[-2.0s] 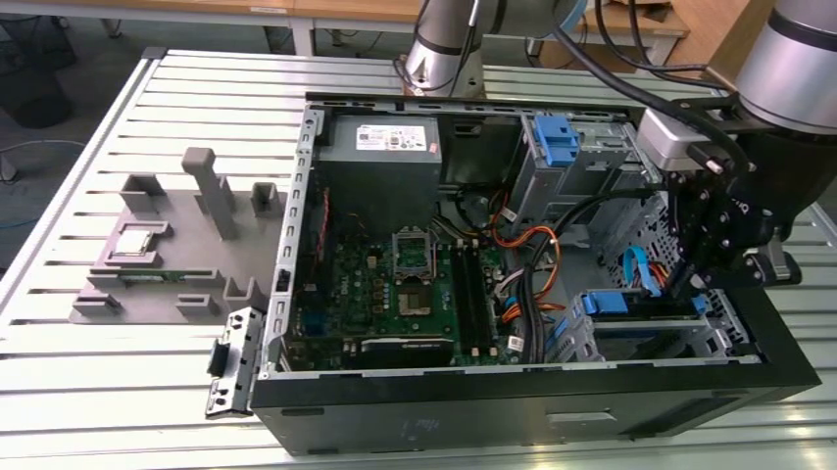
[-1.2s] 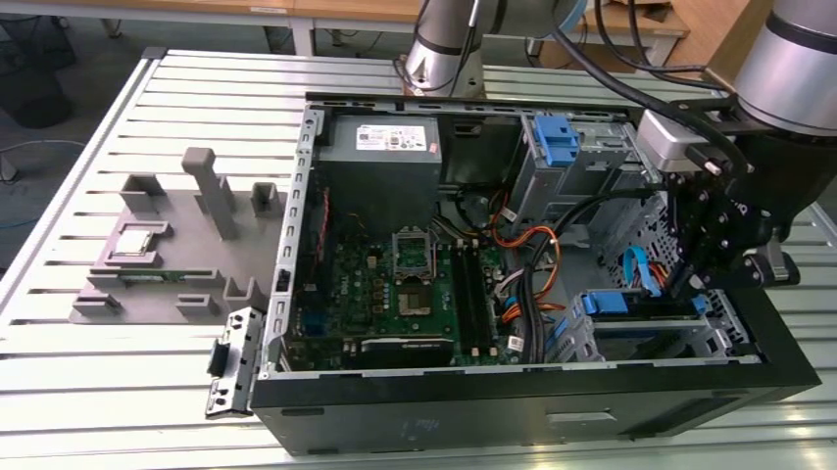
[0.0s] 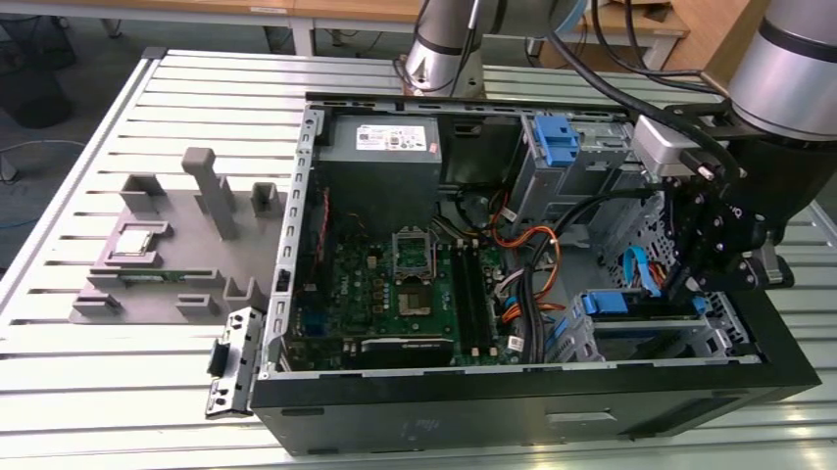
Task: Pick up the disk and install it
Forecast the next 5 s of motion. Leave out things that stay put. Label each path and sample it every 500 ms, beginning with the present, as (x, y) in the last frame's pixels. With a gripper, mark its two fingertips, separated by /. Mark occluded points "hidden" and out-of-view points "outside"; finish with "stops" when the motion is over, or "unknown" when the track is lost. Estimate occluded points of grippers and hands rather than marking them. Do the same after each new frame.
black robot gripper: (667, 299)/(663, 294) (667, 297)/(663, 291) (668, 294)/(663, 288) (668, 292)/(663, 286) (668, 289)/(663, 283) (668, 288)/(662, 280) stops

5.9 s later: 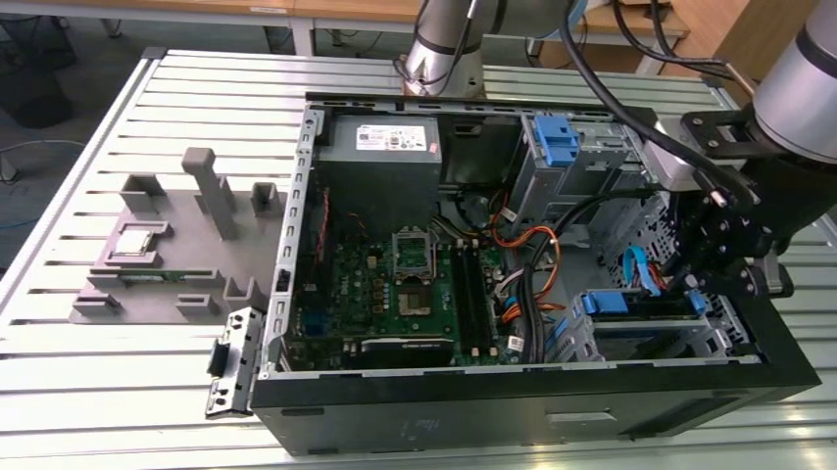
black robot gripper: (668, 290)/(660, 278) (668, 290)/(660, 278) (669, 289)/(661, 277) (670, 289)/(662, 275) (670, 286)/(661, 273) (670, 283)/(661, 271) (670, 280)/(661, 268) (670, 278)/(660, 266) stops

